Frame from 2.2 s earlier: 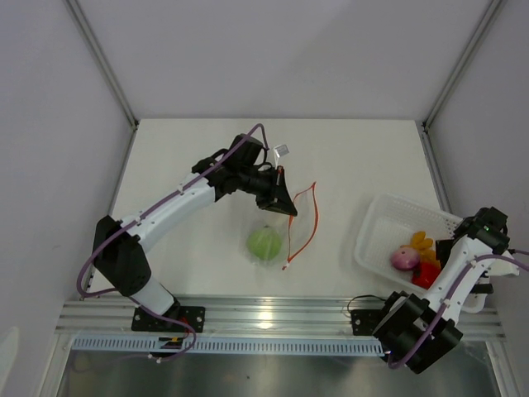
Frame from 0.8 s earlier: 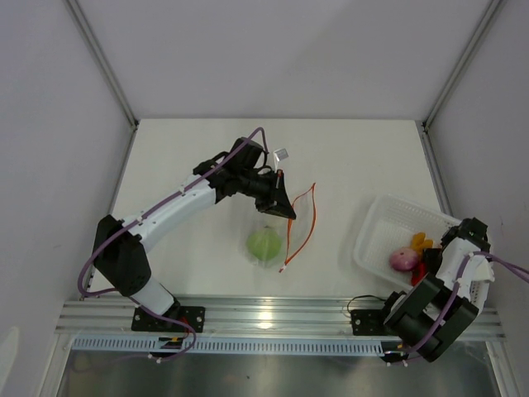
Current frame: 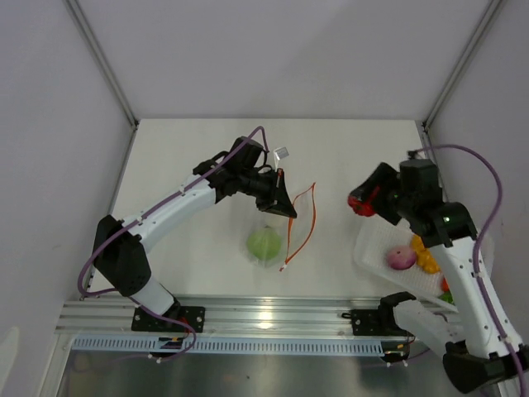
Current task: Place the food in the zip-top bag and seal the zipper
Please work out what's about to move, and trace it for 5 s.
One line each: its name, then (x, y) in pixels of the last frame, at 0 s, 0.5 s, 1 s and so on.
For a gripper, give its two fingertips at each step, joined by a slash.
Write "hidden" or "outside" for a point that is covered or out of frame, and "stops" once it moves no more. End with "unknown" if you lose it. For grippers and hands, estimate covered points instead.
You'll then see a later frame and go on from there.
clear zip-top bag with orange zipper: (281, 230) (281, 230) (281, 229) (284, 228) (291, 228) (295, 227) stops
green cabbage: (264, 243) (264, 243) (264, 243) (271, 244) (278, 247) (282, 250) stops
red bell pepper: (365, 203) (318, 210) (300, 216) (303, 221) (299, 227) stops
purple onion: (401, 257) (401, 257) (401, 257) (401, 257) (401, 257) (401, 257) (401, 257) (401, 257) (399, 254) (397, 250) (383, 232)
robot's right gripper: (354, 194)/(374, 207) (288, 213)/(307, 211) (293, 226)/(310, 222) (289, 232)/(306, 229) (291, 226)/(316, 223) (335, 187)/(363, 195) (412, 207)/(430, 234) (401, 237)/(418, 264) (396, 245)/(412, 270) (393, 245)/(405, 263) (390, 222)/(404, 240)

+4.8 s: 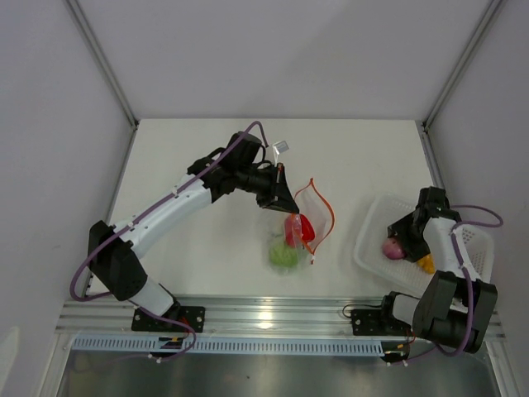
clear zip-top bag with orange zipper: (298, 227) (298, 227) (298, 227) (298, 228) (298, 228) (298, 228) (298, 228) (308, 216) (310, 212) (300, 220) (293, 228)
green cabbage: (284, 252) (284, 252) (284, 252) (284, 252) (284, 252) (284, 252) (284, 252) (310, 234) (318, 229) (294, 245) (281, 251)
red bell pepper: (299, 230) (299, 230) (299, 230) (299, 231) (299, 232) (299, 232) (298, 232) (304, 222) (302, 220) (287, 232) (281, 238)
purple onion: (396, 248) (366, 211) (326, 210) (316, 222) (316, 224) (315, 223) (314, 223) (308, 206) (303, 199) (298, 211) (296, 225)
robot's left gripper: (299, 211)/(299, 211) (299, 212)/(299, 212) (299, 211)/(299, 211) (299, 212)/(299, 212) (298, 214)/(298, 214) (298, 213)/(298, 213) (297, 213)/(297, 213) (296, 213)/(296, 213) (294, 221)/(294, 221) (288, 212)/(288, 212) (284, 225)/(284, 225)
robot's right gripper: (392, 238)/(404, 257) (364, 198)/(382, 212) (312, 200)/(334, 206) (301, 211)/(328, 217) (307, 196)/(339, 204) (333, 216)/(341, 218) (326, 208)/(335, 209) (327, 216)/(327, 216) (307, 203)/(307, 203) (314, 198)/(314, 198) (319, 226)/(319, 226)

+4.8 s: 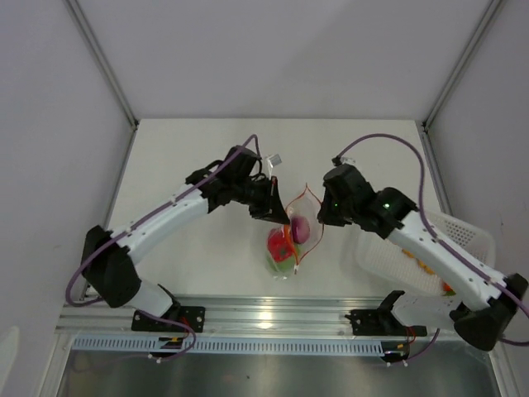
clear zip-top bag with orange zipper: (293, 232) (292, 221) (294, 221) (294, 223) stops
green cabbage: (283, 256) (275, 242) (277, 241) (277, 243) (275, 246) stops
red bell pepper: (281, 242) (282, 232) (287, 235) (290, 238) (291, 240) stops
purple onion: (298, 229) (293, 218) (295, 220) (295, 222) (292, 225) stops
robot's left gripper: (288, 221)/(288, 221) (282, 203)/(282, 203) (285, 222)/(285, 222) (289, 214)/(289, 214) (299, 202)/(299, 202) (300, 200)/(300, 200) (299, 201)/(299, 201) (300, 202)/(300, 202) stops
robot's right gripper: (319, 216)/(319, 216) (317, 207)/(317, 207) (322, 221)/(322, 221) (316, 217)/(327, 218) (328, 179)/(360, 189) (408, 169)/(429, 197) (415, 244)/(418, 275) (415, 245)/(417, 275) (418, 245)/(419, 271) (422, 250)/(423, 256) (420, 245)/(422, 259)

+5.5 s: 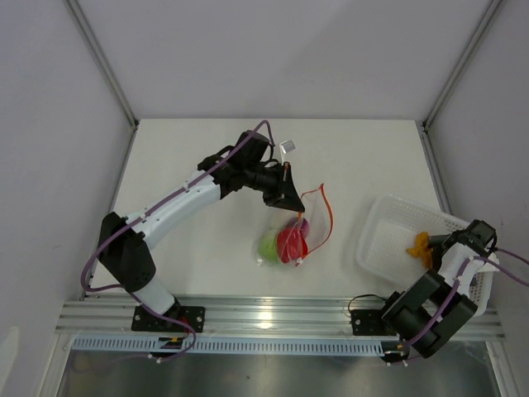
yellow-orange ginger root: (427, 251) (423, 248) (414, 251) (403, 240) (391, 223) (363, 210) (340, 217) (326, 217) (314, 225) (303, 234) (304, 235)
robot's right gripper: (430, 249)/(434, 278) (435, 246)/(439, 272) (435, 255)/(436, 259) (415, 243)/(416, 248) (426, 212)/(429, 216) (382, 188)/(386, 191) (354, 195)/(359, 197) (340, 194)/(345, 196) (313, 188)/(344, 201) (335, 210)/(355, 217) (320, 228)/(335, 232)

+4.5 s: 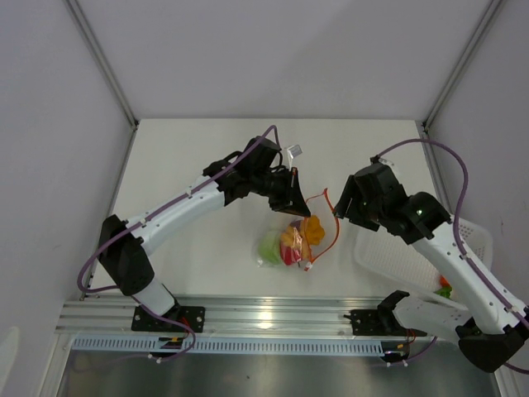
clear zip-top bag with orange zipper: (298, 234) (298, 234) (311, 224) (313, 226) (315, 226) (315, 226) (315, 226) (315, 226) (315, 227) (312, 225) (310, 224)
green cabbage: (274, 247) (274, 247) (304, 247) (306, 250) (308, 251) (308, 251) (308, 251) (307, 251) (306, 251) (302, 251) (301, 250)
red bell pepper: (293, 248) (293, 248) (310, 243) (314, 243) (317, 242) (317, 241) (317, 241) (317, 241) (317, 241) (313, 241) (312, 240)
purple onion: (299, 233) (299, 233) hidden hidden (323, 246) (323, 246) (323, 246) (323, 246) (322, 246) (318, 246) (317, 245)
yellow-orange ginger root: (303, 234) (304, 235) (311, 224) (312, 223) (313, 220) (313, 218) (313, 218) (313, 218) (313, 218) (310, 218) (308, 217)
orange carrot with green leaves: (449, 276) (449, 276) (449, 276) (449, 276) (449, 276) (449, 276) hidden (449, 276) hidden (430, 262) (419, 259)
robot's left gripper: (310, 214)/(310, 214) (310, 214)/(310, 214) (307, 211)/(307, 211) (304, 218)/(304, 218) (306, 208)/(306, 208) (305, 208)/(305, 208) (306, 209)/(306, 209) (306, 210)/(306, 210) (307, 210)/(307, 210) (305, 206)/(305, 206) (302, 204)/(302, 204)
robot's right gripper: (335, 210)/(355, 218) (320, 228)/(335, 232) (325, 218)/(325, 218) (326, 225)/(327, 225) (325, 188)/(352, 196) (419, 191)/(442, 218) (441, 239)/(456, 268) (445, 244)/(458, 270) (447, 257)/(456, 281) (431, 254)/(441, 275) (425, 255)/(429, 265)

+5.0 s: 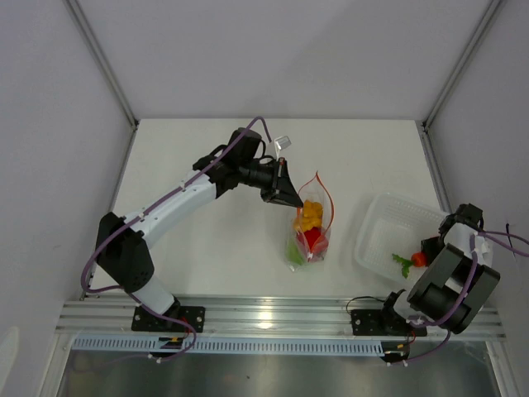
clear zip-top bag with orange zipper: (310, 224) (309, 224) (308, 224) (307, 225) (306, 225) (302, 226) (298, 228) (301, 228) (304, 229) (298, 228) (297, 227)
green cabbage: (301, 250) (301, 250) (300, 249) (299, 249) (299, 249) (293, 252) (287, 254) (289, 255) (292, 255) (289, 257) (288, 257)
purple onion: (317, 245) (317, 245) (315, 245) (313, 245) (312, 246) (310, 246) stops
yellow-orange ginger root: (308, 217) (307, 216) (305, 216) (303, 215) (302, 218) (294, 220) (287, 222) (292, 224) (298, 224) (289, 221) (288, 221)
orange carrot with green leaves: (419, 259) (400, 219) (363, 208) (320, 209) (312, 220) (312, 219) (313, 219) (315, 220) (314, 220) (310, 218) (310, 220)
robot's left gripper: (302, 204)/(302, 204) (301, 204)/(301, 204) (300, 203)/(300, 203) (297, 204)/(297, 204) (298, 205)/(298, 205) (301, 209)/(301, 209) (302, 210)/(302, 210) (301, 211)/(301, 211) (299, 218)/(299, 218) (299, 208)/(299, 208) (298, 210)/(298, 210)
robot's right gripper: (424, 255)/(428, 265) (416, 212)/(421, 223) (327, 174)/(337, 178) (308, 204)/(318, 208) (302, 216)/(312, 221) (309, 205)/(319, 211) (289, 207)/(318, 213) (325, 178)/(356, 189) (387, 202)/(413, 224) (415, 231)/(435, 257) (415, 231)/(429, 256)

